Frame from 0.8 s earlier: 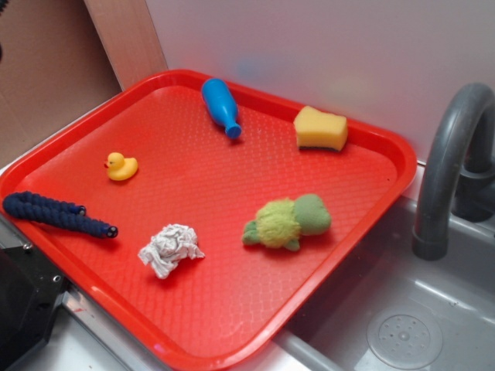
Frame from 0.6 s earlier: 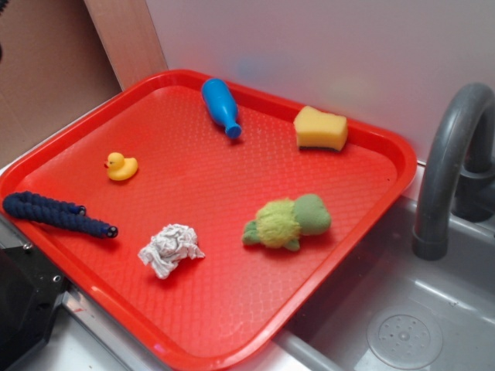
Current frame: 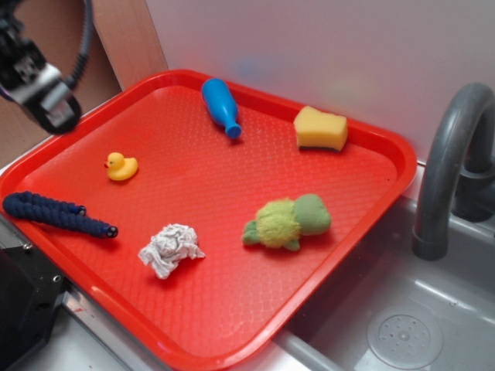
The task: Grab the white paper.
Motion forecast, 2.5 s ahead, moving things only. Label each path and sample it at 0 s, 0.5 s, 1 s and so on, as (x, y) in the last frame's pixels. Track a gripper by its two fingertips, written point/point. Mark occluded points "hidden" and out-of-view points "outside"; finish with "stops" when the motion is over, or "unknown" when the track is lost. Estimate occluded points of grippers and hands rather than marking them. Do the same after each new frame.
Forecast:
crumpled white paper: (171, 250) (171, 250) (171, 250) (164, 234) (130, 158) (95, 82)
black robot gripper: (0, 85)/(62, 125) (36, 161)/(117, 192) (99, 213)/(169, 240) (135, 230)/(190, 254) (106, 153)/(157, 173) (77, 76)/(124, 92)

